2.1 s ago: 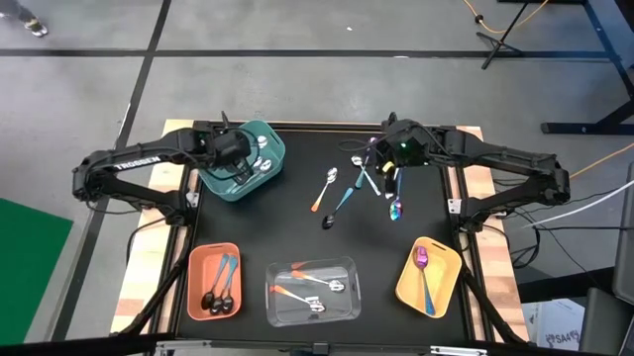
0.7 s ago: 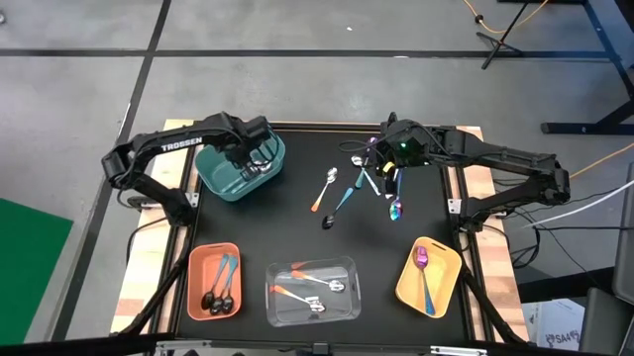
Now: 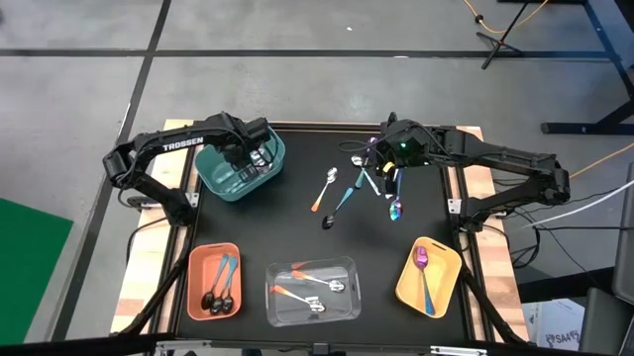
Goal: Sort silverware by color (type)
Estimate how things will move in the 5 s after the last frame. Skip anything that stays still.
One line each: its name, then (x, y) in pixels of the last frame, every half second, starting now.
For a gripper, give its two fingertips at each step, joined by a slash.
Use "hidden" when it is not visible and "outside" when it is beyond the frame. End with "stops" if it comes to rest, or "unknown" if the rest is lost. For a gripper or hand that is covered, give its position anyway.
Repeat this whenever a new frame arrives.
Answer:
robot's left gripper: (236, 161)/(239, 165) (238, 160)/(241, 164) (238, 162)/(241, 165) (246, 165)/(248, 169) (256, 169)/(257, 173) stops
robot's right gripper: (362, 167)/(363, 159) (368, 171)/(368, 163) (377, 177)/(377, 169) (375, 176)/(375, 168) (370, 144)/(376, 140) (369, 146)/(375, 145) (367, 156)/(374, 156) (366, 163)/(373, 163) stops

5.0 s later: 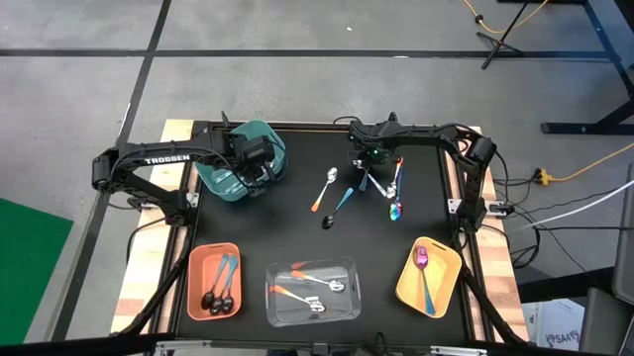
purple spoon with teal handle: (369, 165) (369, 166) (371, 167) (373, 168) (374, 178) (375, 196) (377, 216) (391, 247) (418, 268) (437, 278) (442, 282)
silver spoon with orange handle: (395, 178) (400, 166) stops
robot's right gripper: (369, 167)/(372, 167) (369, 166)/(369, 166) (370, 165)/(370, 165) (370, 168)/(370, 168) (371, 173)/(371, 173) (369, 192)/(369, 192) (375, 219)/(375, 219) (388, 253)/(388, 253) (411, 268)/(411, 268) (435, 273)/(435, 273) (443, 277)/(443, 277)

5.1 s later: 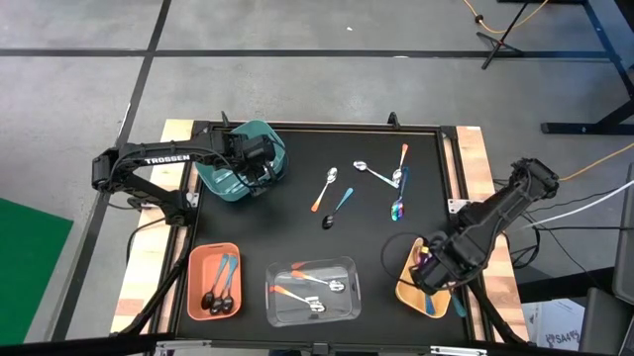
purple spoon with teal handle: (443, 283) (439, 285) (434, 288) (432, 290) (431, 290) (431, 290) (431, 290) (425, 282) stops
robot's right gripper: (445, 278)/(445, 278) (445, 280)/(445, 280) (438, 279)/(438, 279) (429, 285)/(429, 285) (431, 283)/(431, 283) (431, 283)/(431, 283) (431, 283)/(431, 283) (429, 283)/(434, 282) (428, 284)/(434, 283) (429, 273)/(436, 272) (423, 243)/(429, 242)

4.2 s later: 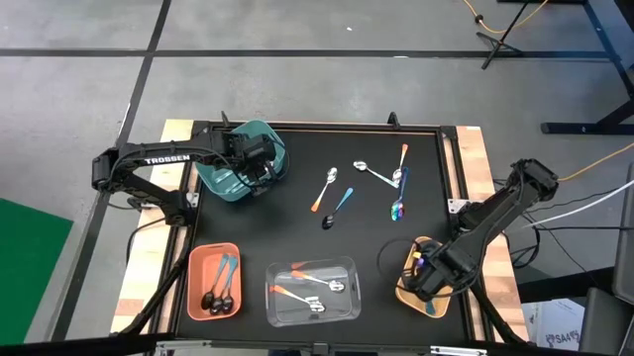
robot's left gripper: (261, 167)/(263, 171) (262, 166)/(264, 170) (265, 165)/(267, 169) (295, 161)/(297, 165) (319, 164)/(321, 170) (328, 177)/(332, 185) (328, 183)/(331, 190) (326, 187)/(329, 193) (325, 186)/(329, 192) stops
robot's right gripper: (427, 284)/(433, 283) (430, 258)/(436, 257) (415, 232)/(421, 230) (402, 207)/(407, 203) (401, 191)/(406, 187) (402, 191)/(405, 186) (393, 192)/(397, 187) stops

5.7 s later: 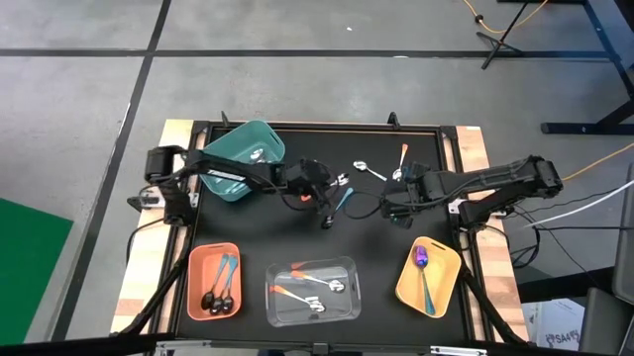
silver spoon with orange handle: (325, 188) (313, 198) (302, 226) (303, 260) (303, 282) (302, 293) (302, 292) (303, 287) stops
robot's left gripper: (331, 186)/(331, 187) (317, 196)/(317, 197) (308, 223)/(308, 224) (310, 260)/(310, 261) (312, 287)/(312, 288) (309, 291)/(309, 292) (310, 288)/(309, 290) (311, 285)/(309, 290) (311, 285)/(310, 291) (311, 281)/(309, 287) (306, 260)/(305, 266)
robot's right gripper: (401, 196)/(403, 191) (393, 203)/(395, 197) (389, 203)/(391, 198) (380, 204)/(382, 198) (379, 204)/(381, 198) (378, 204)/(381, 198) (378, 204)/(381, 198) (378, 204)/(381, 198) (372, 204)/(374, 198) (366, 202)/(369, 197) (359, 197)/(364, 193)

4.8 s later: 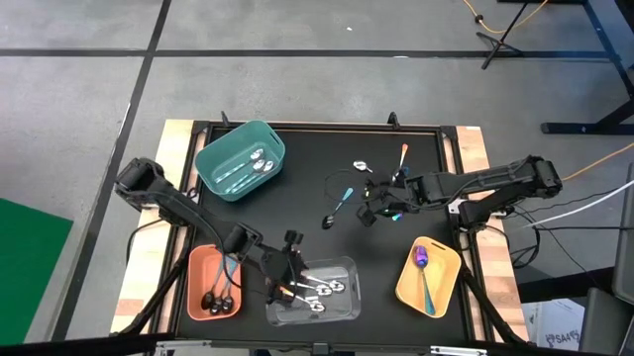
robot's left gripper: (309, 271)/(306, 277) (302, 244)/(301, 250) (303, 226)/(302, 232) (306, 210)/(306, 216) stops
robot's right gripper: (362, 196)/(367, 192) (346, 200)/(350, 196) (340, 205)/(344, 202) (339, 205)/(344, 203) (336, 208)/(341, 208) (336, 203)/(341, 204) (339, 203)/(343, 204) (339, 205)/(344, 206) (340, 199)/(345, 200) (338, 201)/(343, 202) (336, 204)/(341, 205)

